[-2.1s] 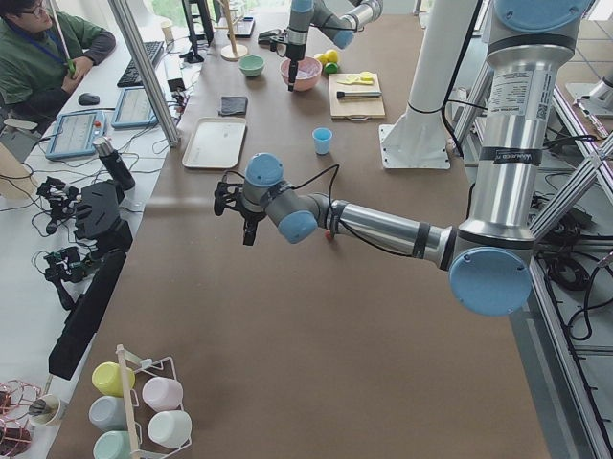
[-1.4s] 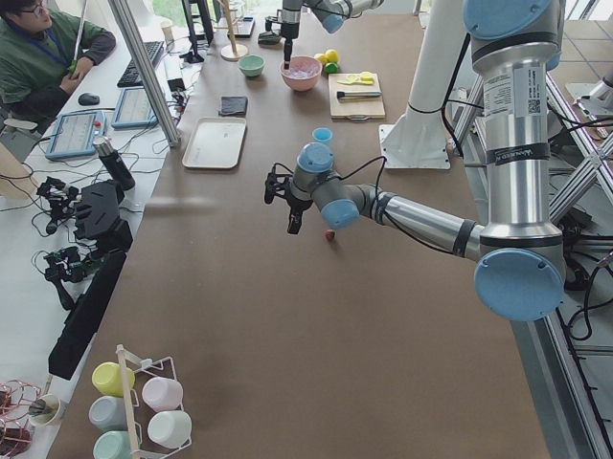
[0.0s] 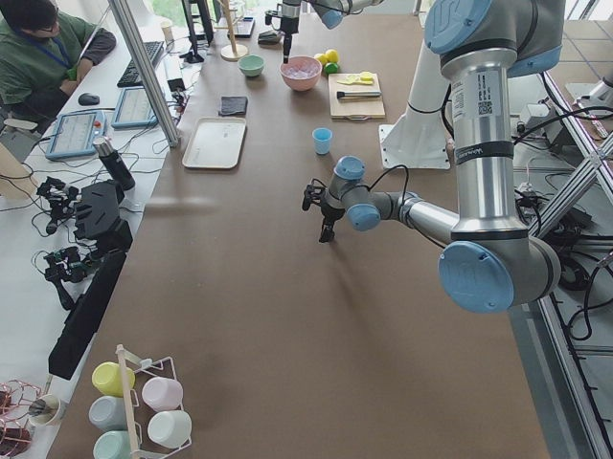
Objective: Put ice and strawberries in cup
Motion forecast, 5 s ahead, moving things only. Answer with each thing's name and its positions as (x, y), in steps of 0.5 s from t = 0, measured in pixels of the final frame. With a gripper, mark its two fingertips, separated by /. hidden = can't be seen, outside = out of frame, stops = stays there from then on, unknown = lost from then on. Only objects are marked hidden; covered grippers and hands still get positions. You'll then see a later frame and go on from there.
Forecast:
robot's left gripper: (321, 241)/(324, 223) (323, 240)/(326, 224) (325, 237)/(327, 229) (322, 229)/(323, 223) (313, 201)/(314, 194) (317, 143)/(317, 136) (327, 128)/(327, 122) (320, 130)/(320, 124) (317, 136)/(317, 131) (318, 136)/(318, 128) (317, 134)/(317, 115)

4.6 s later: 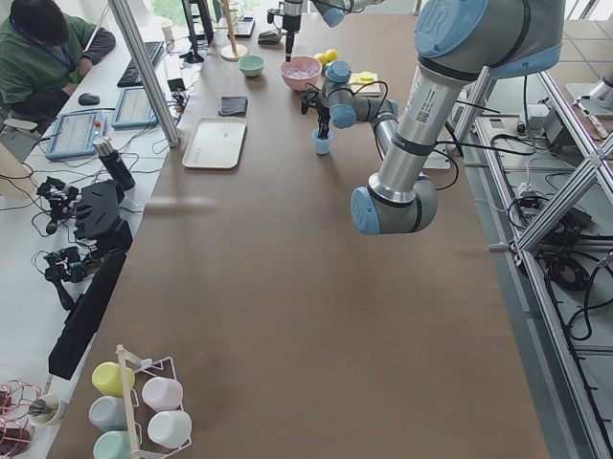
robot's left gripper: (319, 136)/(319, 124) (312, 133)/(313, 114) (269, 153)/(274, 136) (229, 181)/(234, 163) (214, 225)/(218, 205) (220, 285)/(229, 259) (245, 320)/(252, 287) (258, 336)/(261, 301) (263, 340)/(266, 305) stops
robot's right gripper: (285, 60)/(286, 52) (285, 59)/(286, 52) (284, 55)/(284, 46) (280, 40)/(278, 29) (281, 24)/(278, 14) (286, 15)/(285, 6) (289, 11)/(289, 3) (294, 6)/outside stops

